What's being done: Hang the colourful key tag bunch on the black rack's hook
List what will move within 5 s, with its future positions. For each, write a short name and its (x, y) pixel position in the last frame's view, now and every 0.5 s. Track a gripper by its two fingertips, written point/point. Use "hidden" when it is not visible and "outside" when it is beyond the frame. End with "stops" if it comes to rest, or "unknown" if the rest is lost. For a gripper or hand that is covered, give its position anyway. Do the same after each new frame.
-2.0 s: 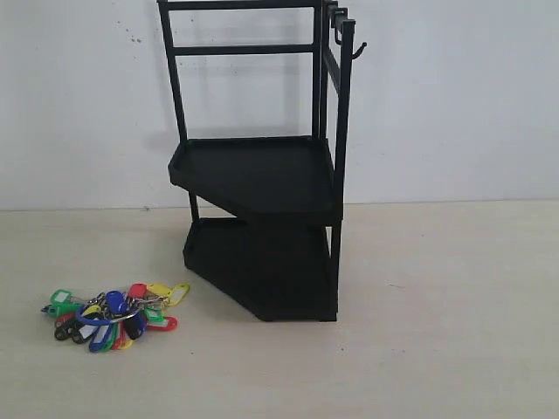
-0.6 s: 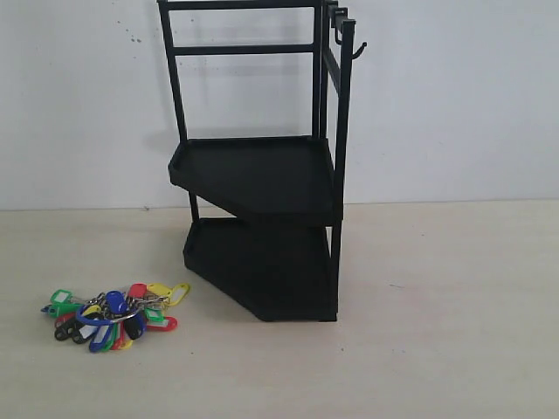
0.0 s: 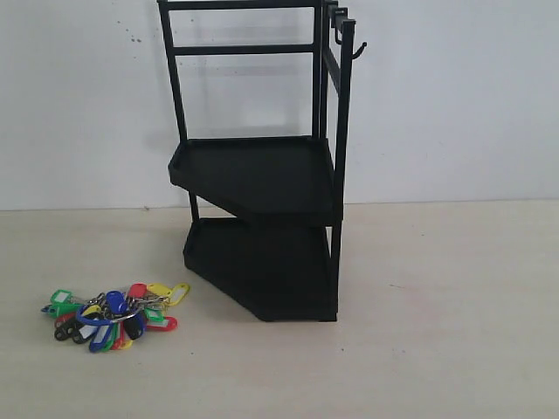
robot's right gripper: outside outside (436, 232)/(436, 232) (214, 254)/(214, 254) (143, 352)/(143, 352) (122, 311)/(123, 311) (96, 320)/(96, 320) (89, 331)/(101, 294) (92, 348)/(105, 312) (109, 329)/(110, 326) (80, 271)/(82, 268)

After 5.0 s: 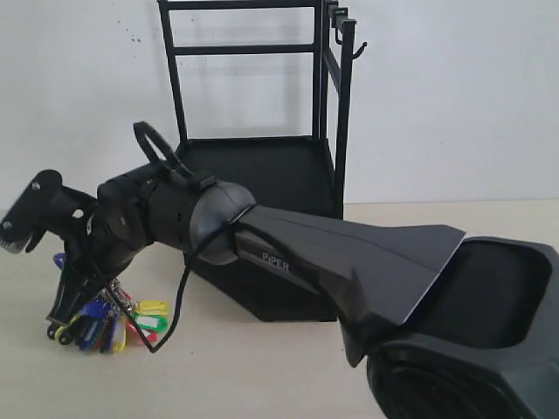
colourful key tag bunch: (107, 314) (77, 244) (91, 228) (121, 188) (184, 134) (293, 136) (390, 159) (424, 118) (412, 113) (405, 120) (397, 126)
robot's right gripper: (80, 271)/(82, 268) (54, 183)/(57, 181) (62, 155)/(65, 153) (98, 120)/(102, 119) outside outside (394, 35)/(398, 33) outside outside outside (419, 16)/(423, 15)

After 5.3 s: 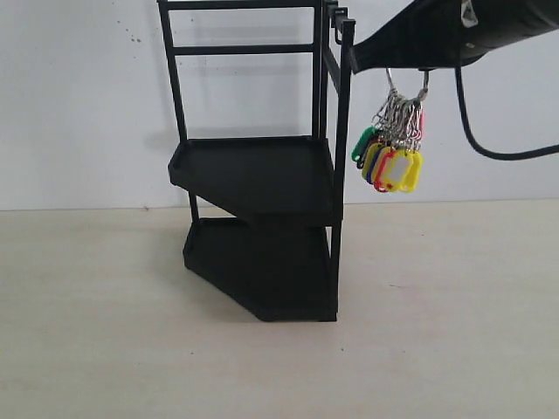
colourful key tag bunch: (393, 129) (376, 121) (364, 127) (354, 136) (348, 141) (346, 141) stops
robot's right gripper: (404, 46)/(407, 45) (369, 46)/(372, 45) (357, 65)/(360, 64) (344, 74)/(385, 61) (466, 25)/(466, 25) outside outside outside outside outside outside

